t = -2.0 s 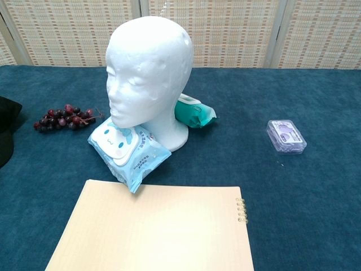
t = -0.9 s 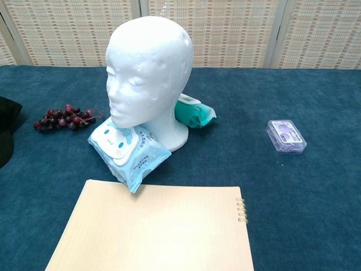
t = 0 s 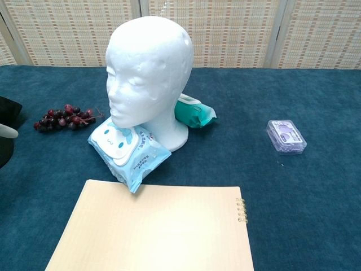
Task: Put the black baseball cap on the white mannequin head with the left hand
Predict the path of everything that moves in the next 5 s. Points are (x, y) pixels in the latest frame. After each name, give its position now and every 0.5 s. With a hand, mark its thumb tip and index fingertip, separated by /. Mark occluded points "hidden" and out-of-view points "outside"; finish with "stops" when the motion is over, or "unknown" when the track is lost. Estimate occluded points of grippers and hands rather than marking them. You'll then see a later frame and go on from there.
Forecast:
black baseball cap: (2, 129) (2, 129) (2, 129) (2, 129) (2, 128) (2, 127) (1, 125) (1, 121) (0, 116) (0, 112) (0, 110)
left robot hand: (0, 155)/(16, 134) (19, 130)/(12, 123) (0, 138)/(2, 119) outside outside outside outside outside outside outside outside

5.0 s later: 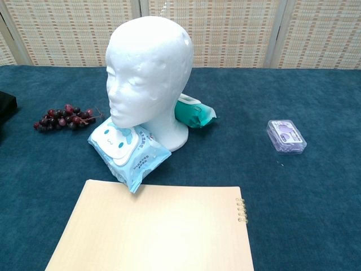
black baseball cap: (0, 110) (0, 109) (0, 108) (0, 106) (1, 100) (7, 79) (14, 54) (25, 30) (37, 14) (61, 2) (82, 0)

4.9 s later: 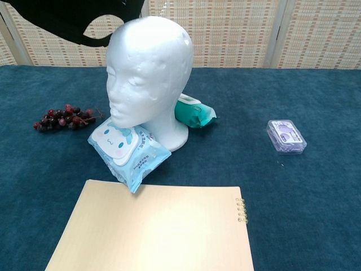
black baseball cap: (79, 0) (96, 0) (114, 0) (129, 1) (143, 3) (152, 9) (153, 20) (150, 34) (146, 43) (143, 48) (142, 51)
left robot hand: outside outside outside outside outside (131, 0)/(127, 0) (130, 15)/(127, 8) (120, 37)/(118, 24) (105, 55)/(104, 43) (95, 69)/(94, 57) (90, 77)/(88, 66)

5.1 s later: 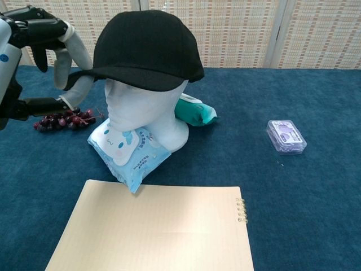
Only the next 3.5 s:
left robot hand: (89, 78)/(87, 67) (82, 72)/(96, 22) (61, 83)/(72, 14) (44, 81)/(50, 11) (18, 86)/(24, 21) outside outside outside

